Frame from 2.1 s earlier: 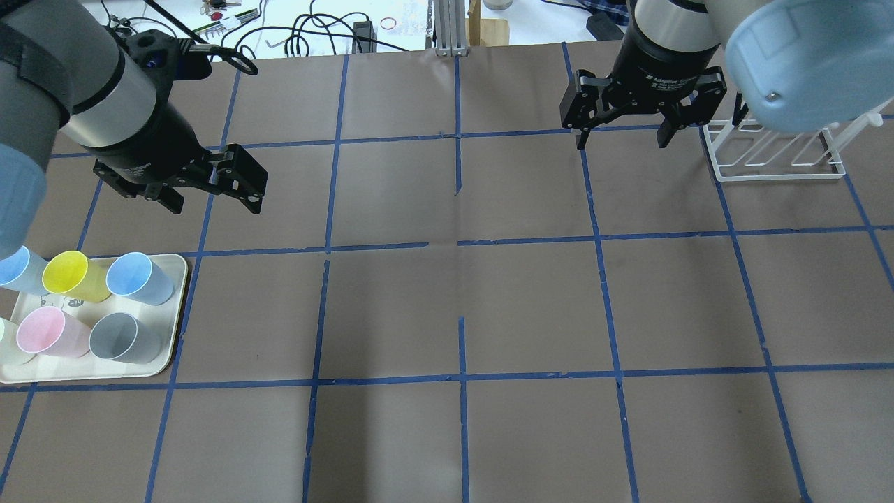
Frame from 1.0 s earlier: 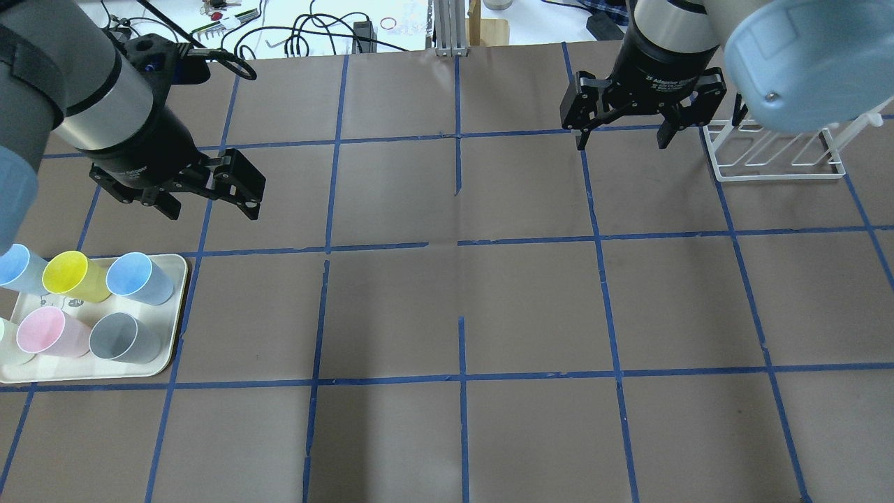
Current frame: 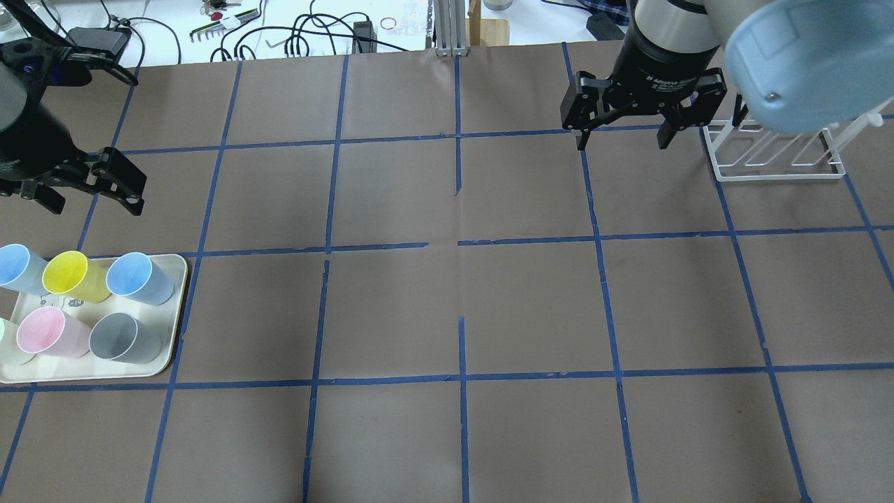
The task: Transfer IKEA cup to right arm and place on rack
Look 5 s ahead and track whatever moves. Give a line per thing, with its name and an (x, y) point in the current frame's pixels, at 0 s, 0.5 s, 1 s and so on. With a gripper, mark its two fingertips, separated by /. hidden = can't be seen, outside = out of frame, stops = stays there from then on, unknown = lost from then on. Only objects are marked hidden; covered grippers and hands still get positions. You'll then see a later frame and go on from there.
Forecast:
robot's left gripper: (64, 207)/(138, 208) (40, 202)/(106, 209) (51, 207)/(106, 217) (53, 217)/(100, 231) (76, 229)/(110, 241) (92, 239)/(121, 249) (100, 244)/(128, 254) (104, 247)/(132, 257) (108, 251)/(132, 260) (111, 252)/(132, 259) (125, 261)/(127, 261)

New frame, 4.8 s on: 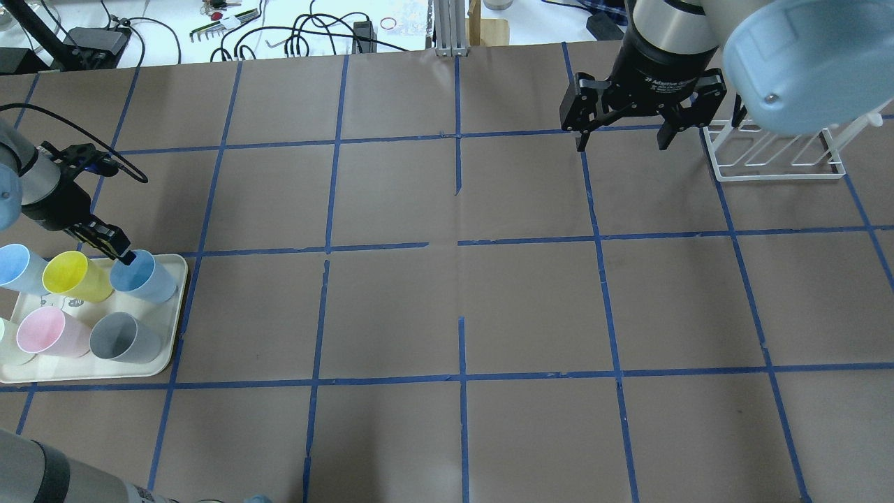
light blue cup: (144, 277) (149, 274) (154, 249) (200, 195) (286, 144) (377, 107) (430, 92) (474, 85) (499, 99) (509, 105) (516, 106)
robot's left gripper: (116, 255)/(130, 260) (127, 263)/(128, 263) (130, 241)/(131, 242) (156, 193)/(157, 192) (260, 150)/(261, 149) (350, 126)/(351, 125) (403, 113)/(403, 111) (452, 115)/(452, 113) (480, 132)/(480, 131) (483, 134)/(483, 133) (489, 134)/(489, 133)
robot's right gripper: (583, 145)/(658, 144) (585, 146)/(659, 145) (585, 146)/(660, 145) (587, 142)/(662, 141) (588, 130)/(664, 129) (615, 120)/(689, 117) (716, 117)/(782, 119) (728, 108)/(769, 142) (693, 78)/(711, 141) (662, 45)/(661, 132) (608, 65)/(612, 151)

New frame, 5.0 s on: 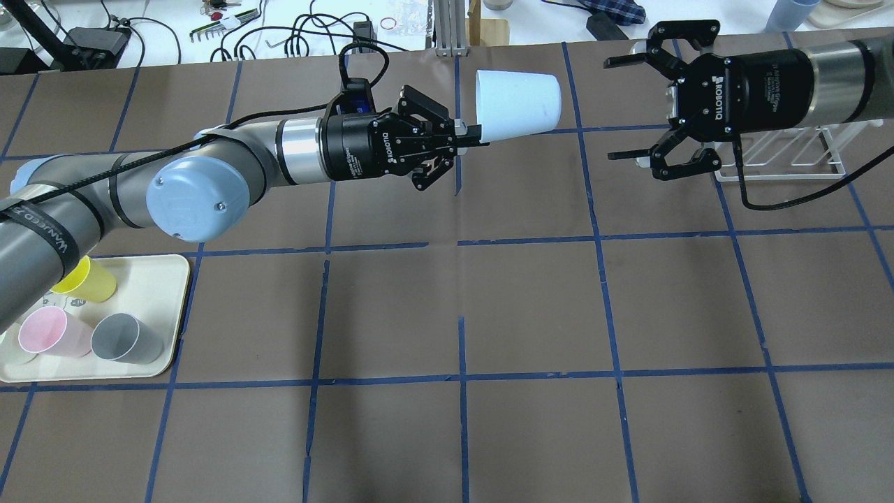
light blue cup: (517, 106) (522, 109) (522, 108) (521, 108) (520, 107) (522, 104) (533, 98) (572, 108) (617, 144) (703, 119) (767, 100)
robot's left gripper: (491, 134)/(491, 133) (497, 138)/(497, 136) (496, 137)/(496, 136) (496, 137)/(495, 136) (495, 136)/(495, 135) (495, 137)/(495, 135) (493, 148)/(491, 119) (460, 154)/(458, 101) (361, 162)/(376, 117) (267, 165)/(307, 135) (193, 170)/(251, 155)
robot's right gripper: (605, 66)/(609, 152) (577, 69)/(581, 149) (549, 66)/(552, 144) (531, 70)/(535, 146) (524, 73)/(528, 136) (529, 73)/(532, 131) (548, 64)/(550, 119) (583, 73)/(590, 123) (619, 113)/(642, 144) (698, 105)/(734, 117) (767, 57)/(812, 59)

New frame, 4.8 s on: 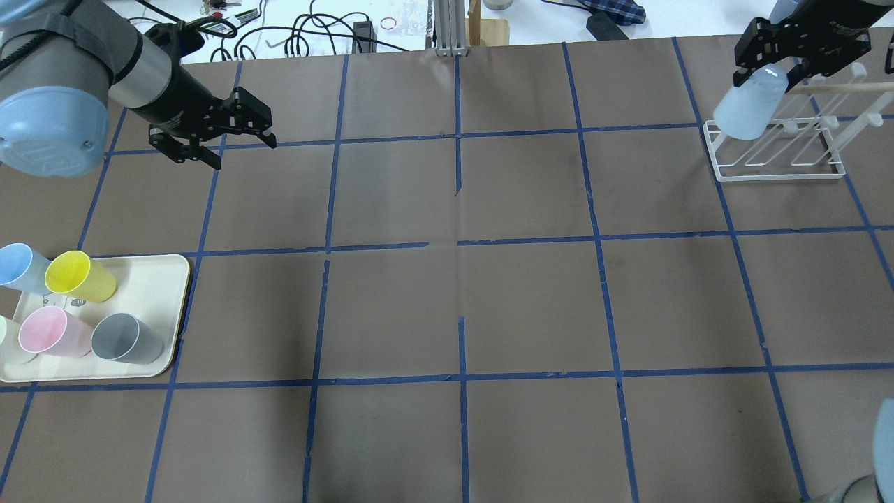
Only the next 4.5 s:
light blue cup: (750, 102) (785, 98) (806, 98) (796, 107) (787, 117) (784, 125) (780, 134) stops
robot's left gripper: (223, 164)/(273, 144) (188, 180)/(251, 170) (217, 190)/(282, 186) (219, 209)/(284, 207) (214, 209)/(280, 208) (212, 208)/(278, 206) (207, 203)/(273, 202) (201, 198)/(269, 196) (202, 204)/(270, 203) (198, 206)/(267, 205)
robot's right gripper: (738, 79)/(780, 85) (782, 57)/(828, 58) (797, 74)/(842, 77) (788, 89)/(832, 92) (778, 92)/(819, 95) (769, 81)/(829, 84) (763, 73)/(826, 74) (696, 81)/(764, 79) (610, 104)/(682, 103) (585, 117)/(658, 115)

